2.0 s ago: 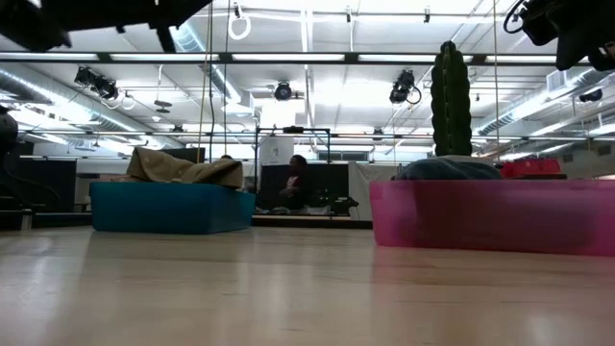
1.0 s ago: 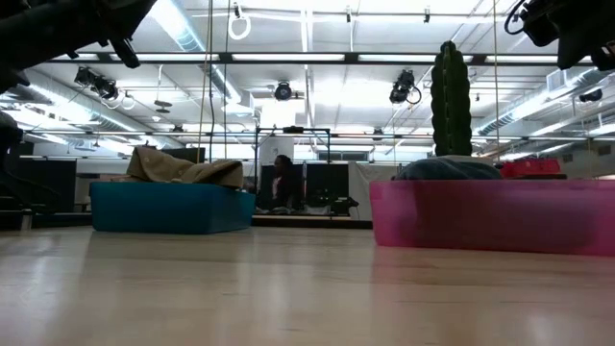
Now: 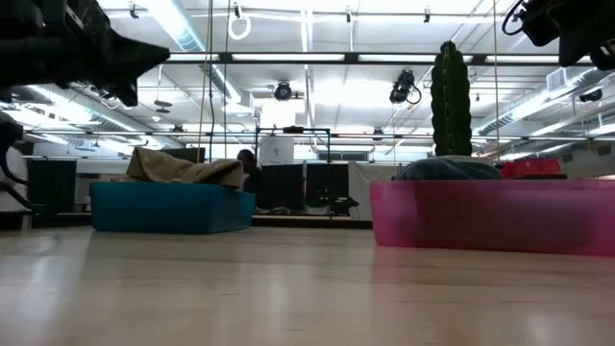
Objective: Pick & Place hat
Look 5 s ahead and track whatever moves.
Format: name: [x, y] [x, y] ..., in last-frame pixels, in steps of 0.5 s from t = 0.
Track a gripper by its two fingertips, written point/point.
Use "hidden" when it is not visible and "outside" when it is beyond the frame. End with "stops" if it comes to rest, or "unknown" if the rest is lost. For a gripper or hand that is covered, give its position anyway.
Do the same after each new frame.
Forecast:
robot's left gripper: [169, 50]/[169, 50] [171, 84]/[171, 84] stops
robot's right gripper: [565, 65]/[566, 65] [564, 64]/[564, 65] [549, 63]/[550, 63] [505, 59]/[505, 59] [490, 13]/[489, 14] outside outside outside [504, 80]/[503, 81] [498, 89]/[498, 89] [498, 88]/[498, 89]

